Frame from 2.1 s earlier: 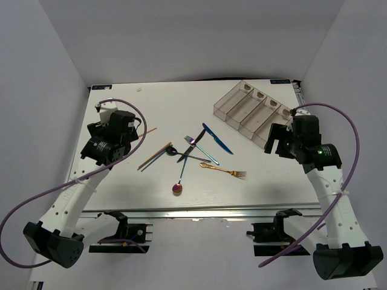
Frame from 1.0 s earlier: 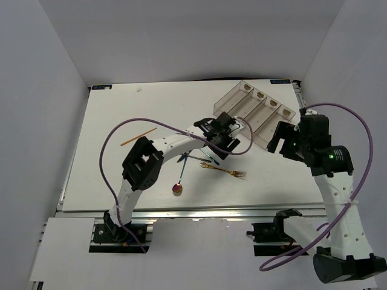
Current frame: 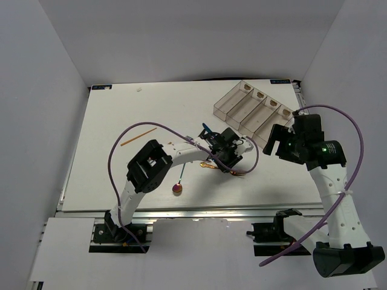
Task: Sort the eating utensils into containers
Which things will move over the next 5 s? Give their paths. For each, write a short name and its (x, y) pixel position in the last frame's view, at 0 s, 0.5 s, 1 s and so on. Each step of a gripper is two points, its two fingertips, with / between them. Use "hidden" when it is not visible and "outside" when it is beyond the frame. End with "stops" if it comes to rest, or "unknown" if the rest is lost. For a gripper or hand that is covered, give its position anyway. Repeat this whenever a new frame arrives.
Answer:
gold fork: (224, 170) (227, 177) (227, 177) (223, 169) (228, 155) (240, 146) (253, 135) (278, 123) (278, 130) stops
robot's left gripper: (226, 167)/(229, 172) (232, 176)/(232, 176) (230, 175)/(230, 175) (225, 165)/(225, 165) (230, 149)/(230, 149) (245, 141)/(245, 141) (216, 111)/(236, 106) (164, 122)/(185, 120) (155, 131)/(176, 130) (153, 134)/(173, 128) (134, 142)/(155, 133)
robot's right gripper: (265, 150)/(285, 156) (263, 147)/(284, 153) (263, 143)/(283, 151) (264, 146)/(278, 156) (239, 163)/(248, 169) (233, 161)/(236, 164) (248, 139)/(248, 139) (272, 132)/(272, 132) (264, 124)/(277, 135) (239, 112)/(256, 115) (194, 144)/(204, 137)

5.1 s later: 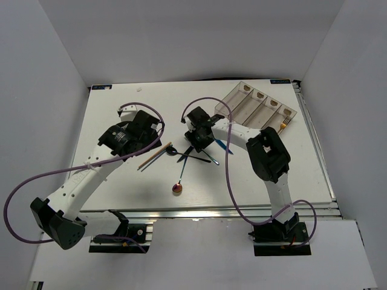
iridescent fork: (201, 150) (210, 140) (234, 113) (274, 118) (274, 124) stops
black spoon: (187, 155) (187, 155) (187, 155) (187, 155) (187, 155) (187, 155) (187, 155) (187, 155) (187, 155) (186, 150) (210, 133)
robot's left gripper: (132, 150)/(153, 142) (133, 152)/(154, 144) (134, 150)/(155, 143) (137, 149)/(158, 143) (139, 150)/(160, 145) (137, 150)/(158, 144) (131, 152)/(151, 143) (131, 160)/(151, 151) (130, 167)/(151, 158) stops
robot's right gripper: (198, 151)/(204, 146) (199, 148)/(199, 148) (228, 111)/(228, 111) (283, 117)/(283, 117) (275, 113)/(287, 121) (242, 103)/(261, 105) (202, 135)/(219, 129) (191, 156)/(198, 150) (189, 159)/(193, 154) (189, 157)/(189, 157) (226, 105)/(226, 105)

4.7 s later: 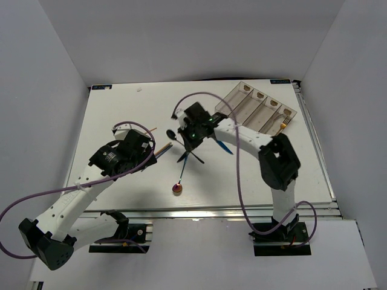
black spoon: (184, 146) (229, 124) (259, 112) (260, 116) (261, 121) stops
iridescent spoon: (181, 174) (181, 174) (181, 174) (181, 174) (181, 174) (182, 174) (182, 174) (194, 177) (225, 146) (256, 115) (261, 114)
black knife: (191, 146) (191, 146) (191, 146) (191, 146) (191, 146) (191, 146) (192, 146) (201, 149) stops
robot's left gripper: (131, 167)/(151, 159) (131, 167)/(152, 159) (132, 168)/(152, 160) (133, 167)/(153, 159) (132, 167)/(152, 159) (120, 156)/(141, 146) (113, 159)/(135, 148) (111, 160)/(134, 151) (114, 158)/(136, 149) (117, 157)/(139, 148) (126, 154)/(148, 147)
robot's right gripper: (187, 147)/(187, 147) (250, 103)/(250, 103) (259, 111)/(259, 111) (257, 113)/(263, 118) (239, 106)/(254, 111) (174, 158)/(193, 155) (179, 178)/(188, 177) (182, 176)/(182, 176) (198, 182)/(198, 182) (221, 144)/(221, 144) (257, 117)/(257, 117)

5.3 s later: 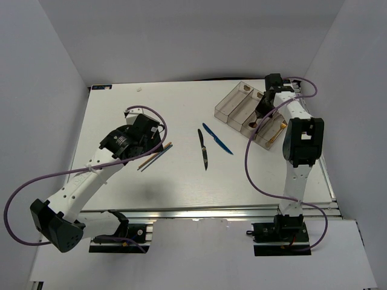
iridescent spoon: (261, 114) (259, 123) (259, 123) (259, 123) (259, 123) (259, 123) (259, 123) (259, 123) (259, 123) (259, 123) hidden
orange chopstick: hidden hidden hidden (138, 137) (137, 135) (132, 126) (129, 120) (129, 120) (130, 122) (132, 130) (146, 127)
robot's left gripper: (135, 151)/(156, 146) (138, 149)/(160, 145) (146, 144)/(166, 141) (130, 128)/(143, 117) (128, 152)/(135, 139) (125, 143)/(130, 129) (111, 120)/(115, 105) (114, 131)/(118, 118) (116, 132)/(119, 123) (120, 129)/(120, 129) (138, 118)/(138, 118)
robot's right gripper: (259, 117)/(259, 117) (255, 107)/(267, 115) (220, 124)/(239, 128) (222, 153)/(240, 158) (222, 155)/(240, 158) (222, 155)/(240, 157) (221, 156)/(240, 159) (220, 158)/(238, 160) (219, 159)/(237, 161) (223, 154)/(240, 157) (227, 145)/(241, 150)

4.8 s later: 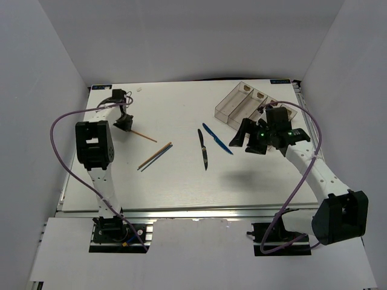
orange chopstick: (140, 135) (156, 113) (212, 119) (226, 117) (246, 108) (250, 108) (248, 115) stops
robot's left gripper: (129, 130)/(129, 130) (149, 103)/(149, 103) (213, 103)/(213, 103) (216, 105)/(224, 98) (162, 112)/(181, 104) (143, 131)/(163, 125) (139, 135)/(160, 131) (145, 141)/(156, 141) (154, 147)/(160, 148) (159, 153)/(164, 154) (160, 155)/(165, 155)
robot's right gripper: (229, 145)/(244, 150) (222, 140)/(235, 145) (211, 115)/(223, 119) (216, 117)/(216, 117) (249, 106)/(250, 107) (246, 107)/(249, 109) (241, 97)/(254, 108) (226, 110)/(243, 115) (222, 130)/(238, 134) stops

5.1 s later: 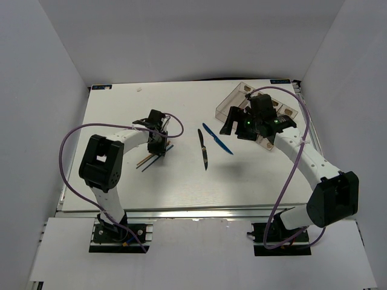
blue chopstick: (158, 158) (167, 162) (177, 167) (189, 160) (202, 154) (238, 108) (252, 108) (247, 112) (243, 112) stops
robot's left gripper: (160, 155)/(165, 155) (169, 158)/(170, 158) (178, 160)/(178, 160) (200, 153)/(200, 153) (201, 146)/(208, 144) (153, 133)/(171, 126) (135, 140)/(154, 134) (133, 141)/(152, 135) (142, 147)/(153, 145) (145, 149)/(152, 148) (148, 151)/(154, 150)
robot's right gripper: (221, 132)/(237, 136) (221, 130)/(238, 134) (217, 141)/(230, 148) (203, 140)/(215, 147) (202, 137)/(202, 137) (244, 94)/(244, 94) (261, 95)/(261, 95) (252, 91)/(265, 101) (242, 89)/(258, 98) (228, 124)/(244, 129) (228, 123)/(245, 128)

